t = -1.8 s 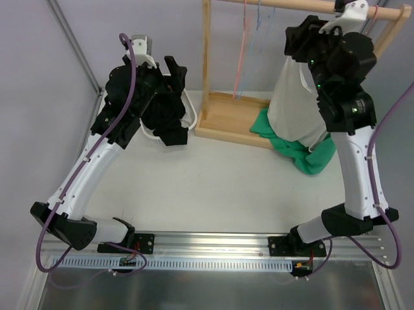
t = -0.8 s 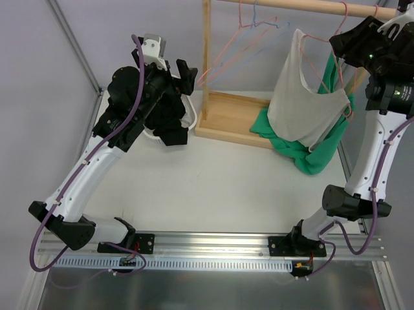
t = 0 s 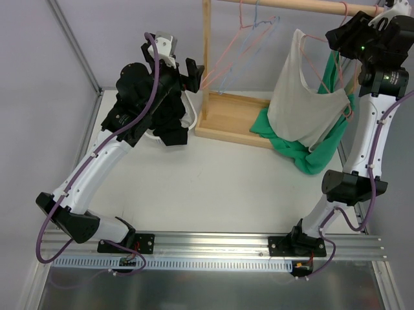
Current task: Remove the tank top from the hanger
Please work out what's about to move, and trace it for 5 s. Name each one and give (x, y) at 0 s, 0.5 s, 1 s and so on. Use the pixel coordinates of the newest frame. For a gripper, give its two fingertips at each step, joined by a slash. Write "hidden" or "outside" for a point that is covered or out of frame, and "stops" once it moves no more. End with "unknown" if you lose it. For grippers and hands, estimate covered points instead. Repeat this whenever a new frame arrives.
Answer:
white tank top: (302, 106) (297, 100) (300, 94) (302, 91) (301, 99) (299, 110) (297, 109) (296, 107) (296, 110) (298, 122) (293, 130)
pink wire hanger: (331, 63) (319, 58) (322, 54) (332, 63) (334, 83) (332, 101) (332, 101) (332, 99) (332, 100) (336, 102) (336, 106)
robot's left gripper: (176, 55)/(204, 65) (175, 51)/(203, 64) (179, 49)/(207, 64) (201, 50)/(225, 71) (255, 78)/(272, 109) (281, 119)/(291, 156) (299, 138)/(305, 174) (301, 135)/(308, 171) (307, 150)/(307, 151) (317, 174)/(317, 175) (293, 175)/(293, 175)
robot's right gripper: (328, 34)/(339, 38) (323, 30)/(323, 30) (332, 23)/(332, 23) (344, 32)/(345, 32) (350, 59)/(351, 59) (345, 80)/(346, 80) (351, 73)/(351, 73) (350, 73)/(350, 73) (350, 73)/(351, 73) (356, 70)/(357, 70) (357, 69)/(358, 69)

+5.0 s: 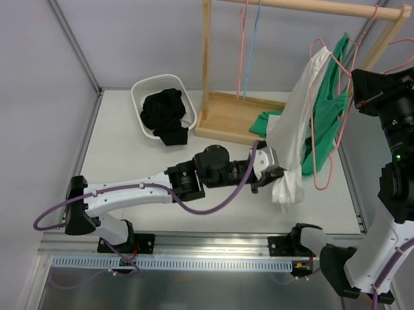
white tank top: (293, 130) (289, 124) (286, 126) (284, 127) (283, 127) (280, 128) (273, 127) (252, 111) (188, 101) (161, 105) (155, 89)
pink wire hanger: (336, 107) (333, 131) (333, 130) (332, 130) (330, 125) (330, 132) (325, 156) (315, 186) (313, 192) (317, 159) (319, 134)
robot's left gripper: (289, 171)/(289, 172) (284, 127)/(285, 129) (287, 109)/(303, 131) (273, 119)/(289, 140) (266, 119)/(286, 139) (286, 112)/(293, 117) (276, 98)/(276, 98) (247, 61)/(248, 62) (179, 36)/(179, 36) (134, 21)/(135, 21) outside
robot's right gripper: (358, 70)/(358, 71) (364, 98)/(364, 98) (362, 95)/(362, 96) (363, 92)/(363, 92) (362, 85)/(362, 85) (362, 91)/(362, 91) (359, 118)/(359, 118) (334, 157)/(334, 157) (328, 161)/(328, 161) (332, 120)/(332, 120) (336, 99)/(336, 99)

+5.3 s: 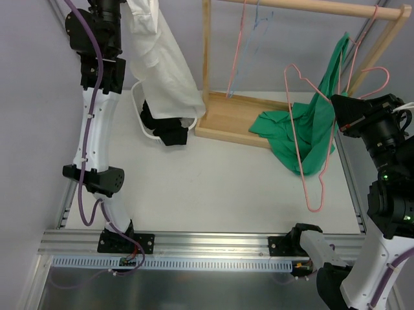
white tank top: (163, 61) (162, 87) (169, 100) (173, 110) (172, 110) (169, 110) stops
pink wire hanger: (319, 129) (318, 129) (317, 109) (318, 70) (306, 56) (297, 52) (281, 53) (273, 54) (279, 53) (274, 52) (274, 52)
robot's left gripper: outside (149, 37)/(149, 37) (155, 74)/(156, 74) (162, 101)/(162, 101) (146, 106)/(165, 99) (138, 100)/(160, 91) (133, 91)/(156, 81) (134, 94)/(156, 85) (132, 93)/(155, 83) (129, 99)/(150, 87) (146, 95)/(169, 88)
robot's right gripper: (335, 95)/(336, 95) (333, 94)/(333, 95) (330, 78)/(330, 78) (328, 33)/(328, 33) (312, 28)/(312, 28) (307, 20)/(307, 20) (284, 24)/(284, 24) (271, 25)/(278, 25) (277, 30)/(299, 32) (322, 40)/(351, 48) (348, 60)/(379, 72)

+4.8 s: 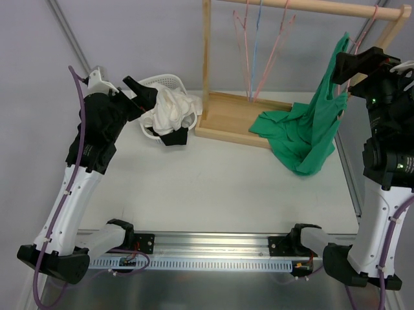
green tank top: (308, 123) (308, 123) (308, 123) (308, 123) (308, 123) (305, 122) (303, 119) (303, 117) stops
pink wire hanger: (351, 63) (351, 63) (351, 63) (351, 63) (351, 63) (343, 63) (341, 58) (342, 54) (343, 57) (344, 68) (341, 78)
robot's left gripper: (135, 100)/(156, 89) (166, 79)/(191, 79) (177, 70)/(204, 77) (173, 64)/(201, 73) (174, 63)/(202, 74) (173, 60)/(202, 73) (173, 60)/(202, 74) (172, 60)/(201, 73) (185, 55)/(212, 73) (256, 70)/(267, 104) (297, 112)/(299, 150)
robot's right gripper: (341, 53)/(372, 63) (362, 62)/(393, 77) (355, 49)/(374, 59) (354, 42)/(371, 51) (354, 38)/(367, 44) (353, 38)/(356, 39) (355, 32)/(356, 32) (357, 26)/(357, 26) (365, 19)/(365, 19) (366, 34)/(366, 34) (364, 45)/(365, 45)

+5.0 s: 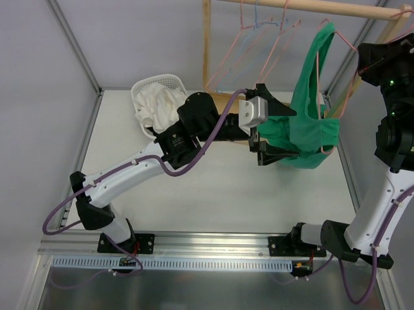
green tank top: (303, 115) (305, 116) (305, 118) (304, 122) (306, 129) (309, 133) (302, 141) (297, 132) (290, 134) (287, 136) (272, 138)
pink wire hanger: (341, 77) (339, 83) (340, 85) (341, 87) (341, 91) (341, 95) (350, 95) (355, 122) (355, 147) (354, 157) (349, 170)
robot's left gripper: (297, 112)/(299, 150) (303, 118)/(309, 151) (311, 120)/(317, 145) (312, 145)/(312, 146) (315, 147)/(315, 148) (331, 162)/(331, 163) (333, 184)/(333, 184) (305, 170)/(305, 171) (287, 136)/(301, 162) (290, 126)/(310, 147) (292, 119)/(292, 119)
robot's right gripper: (364, 45)/(365, 45) (359, 50)/(360, 50) (361, 51)/(362, 51) (362, 51)/(363, 52) (360, 54)/(361, 55) (360, 56)/(361, 56) (361, 52)/(362, 53) (379, 62)/(379, 62) (396, 95)/(397, 95) (395, 98)/(396, 98) (393, 105)/(394, 105)

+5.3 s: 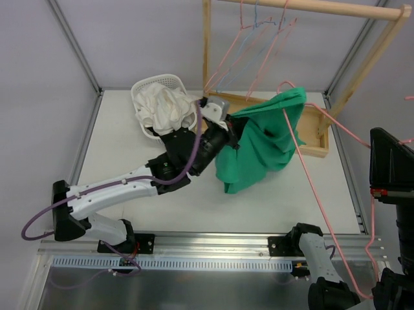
green tank top: (260, 139) (211, 131) (151, 123) (121, 94) (140, 76) (157, 86) (163, 105) stops
pink wire hanger: (345, 181) (319, 200) (312, 210) (316, 196) (318, 186) (322, 168) (329, 144) (338, 112) (344, 80) (339, 66) (332, 59)
robot's left gripper: (248, 113)/(249, 114) (201, 94)/(201, 94) (124, 52)/(125, 52) outside outside (141, 41)/(142, 40) (158, 71)/(158, 71) (165, 92)/(165, 92) (150, 91)/(165, 82) (142, 92)/(159, 80) (139, 89)/(156, 78)
robot's right gripper: (380, 126)/(380, 126) (324, 159)/(324, 159) (320, 159)/(321, 159) (329, 144)/(329, 145) (328, 138)/(328, 138) (328, 129)/(328, 129) (338, 102)/(338, 102) (354, 69)/(355, 69) (358, 41)/(358, 41) (358, 20)/(359, 21) (335, 23)/(335, 23)

